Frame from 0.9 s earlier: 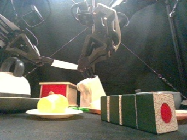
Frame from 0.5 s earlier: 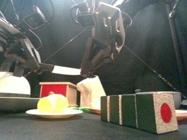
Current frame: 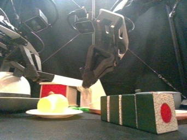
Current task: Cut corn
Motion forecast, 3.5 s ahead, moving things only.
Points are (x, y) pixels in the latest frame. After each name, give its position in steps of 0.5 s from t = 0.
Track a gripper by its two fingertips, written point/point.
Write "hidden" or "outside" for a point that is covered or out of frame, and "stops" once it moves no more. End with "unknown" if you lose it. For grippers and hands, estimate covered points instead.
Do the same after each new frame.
toy knife with white blade and black handle: (59, 79) (53, 84) (52, 89) (55, 93) (58, 96) (60, 98) (60, 100) (60, 104)
yellow toy corn: (53, 104) (53, 104) (53, 104) (55, 104) (56, 104) (58, 104) stops
left gripper: (36, 79)/(41, 81) (30, 86)/(35, 87) (29, 91)/(34, 91) (32, 95)/(37, 95) (34, 98)/(39, 97) (36, 99)/(40, 99) (36, 102)/(41, 101) (34, 105)/(40, 105)
right gripper: (85, 88)/(87, 87) (78, 90)/(80, 90) (78, 96)/(81, 95) (82, 100)/(84, 99) (85, 105)/(88, 104) (87, 108)/(90, 106) (88, 109)/(90, 108) (88, 113)/(90, 112)

